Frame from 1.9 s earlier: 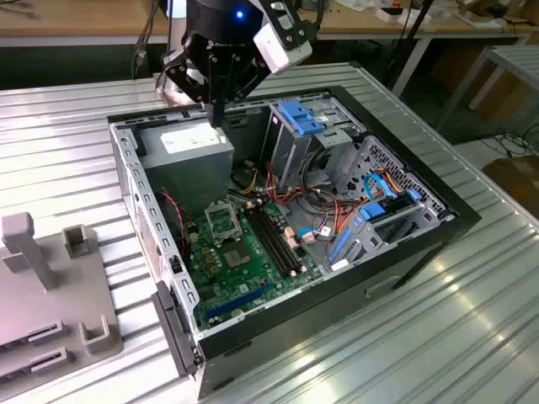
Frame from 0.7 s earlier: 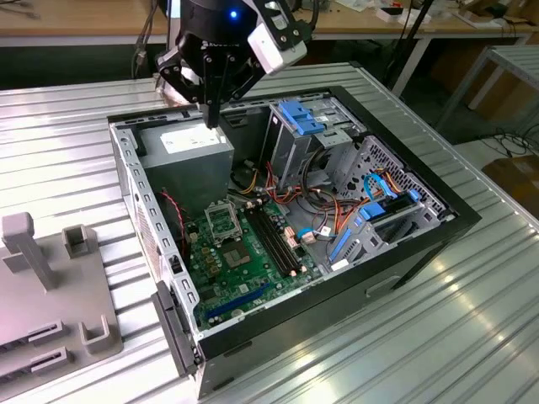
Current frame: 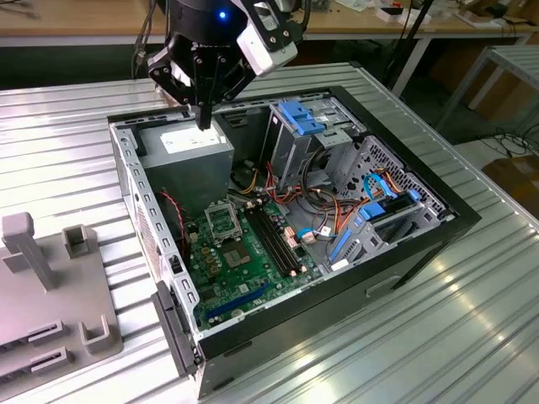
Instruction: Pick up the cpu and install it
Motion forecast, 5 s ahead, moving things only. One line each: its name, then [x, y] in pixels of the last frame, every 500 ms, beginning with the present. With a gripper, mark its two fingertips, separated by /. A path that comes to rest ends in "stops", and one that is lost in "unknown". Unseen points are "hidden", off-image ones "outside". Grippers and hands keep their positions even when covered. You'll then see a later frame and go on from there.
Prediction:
gripper: [203, 125]/[202, 125] [198, 127]/[197, 127] [195, 127]/[195, 127] [191, 128]/[191, 128] [186, 129]/[186, 129] [183, 130]/[182, 130] [179, 131]/[178, 131] [175, 132]/[174, 132] [170, 134]/[170, 134] [167, 135]/[166, 135] [163, 136]/[163, 136]

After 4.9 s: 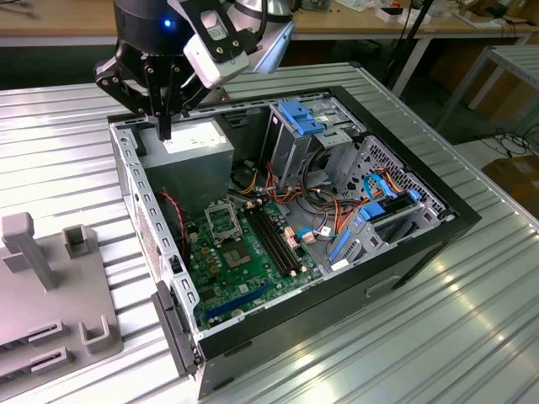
gripper: [164, 135]/[163, 136] [160, 136]/[160, 136] [156, 137]/[156, 137] [153, 138]/[152, 138] [149, 139]/[148, 139] [145, 140]/[144, 140] [140, 141]/[140, 141] [136, 142]/[136, 142] [132, 143]/[131, 143] [126, 145]/[126, 145] [122, 146]/[121, 146]

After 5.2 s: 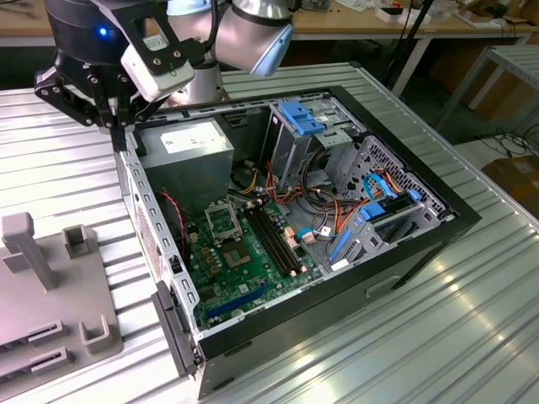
gripper: [119, 146]/[118, 146] [114, 148]/[113, 148] [109, 149]/[108, 149] [104, 149]/[104, 149] [104, 149]/[103, 150] [103, 150]/[102, 150] [101, 150]/[101, 150] [99, 150]/[99, 150] [99, 150]/[98, 150] [99, 150]/[98, 150] [93, 151]/[93, 151]

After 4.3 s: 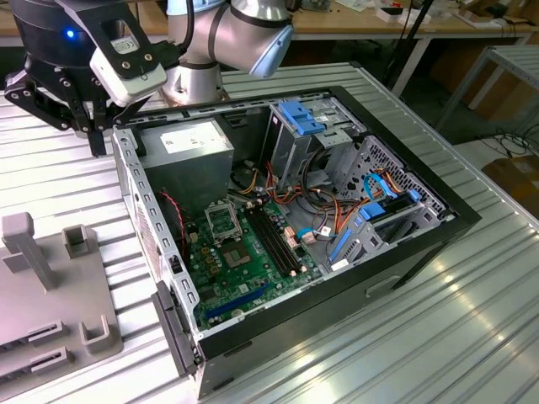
gripper: [99, 150]/[98, 150] [96, 151]/[95, 151] [90, 152]/[89, 152] [83, 153]/[83, 153] [78, 154]/[78, 154] [76, 155]/[75, 155] [74, 156]/[73, 156] [68, 157]/[67, 157] [65, 157]/[64, 157] stops

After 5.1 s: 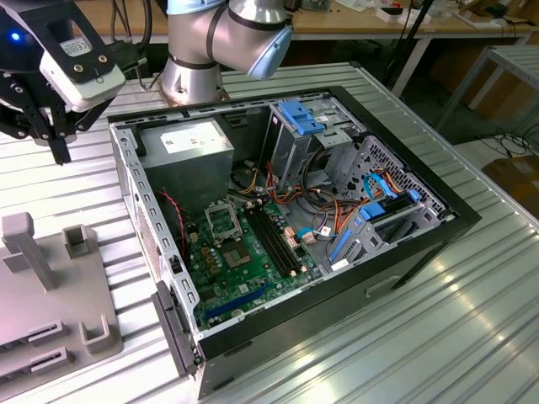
gripper: [63, 158]/[62, 158] [59, 158]/[58, 158] [56, 159]/[56, 159] [53, 159]/[52, 159] [51, 160]/[50, 160] [47, 160]/[46, 160] [44, 161]/[43, 161] [41, 161]/[40, 161] [38, 162]/[37, 162] [32, 163]/[31, 163] [26, 164]/[25, 164]

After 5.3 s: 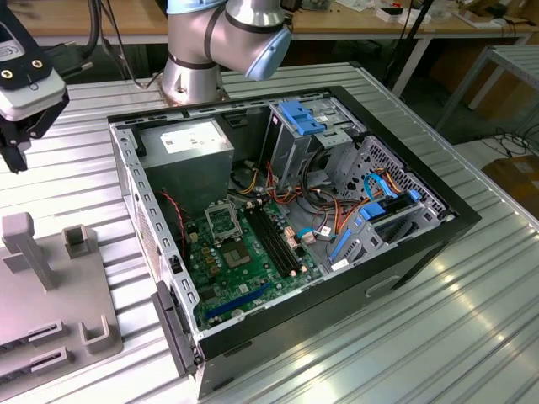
gripper: [21, 165]/[20, 165] [10, 167]/[9, 167] [1, 169]/[1, 169] outside outside outside outside outside outside outside outside

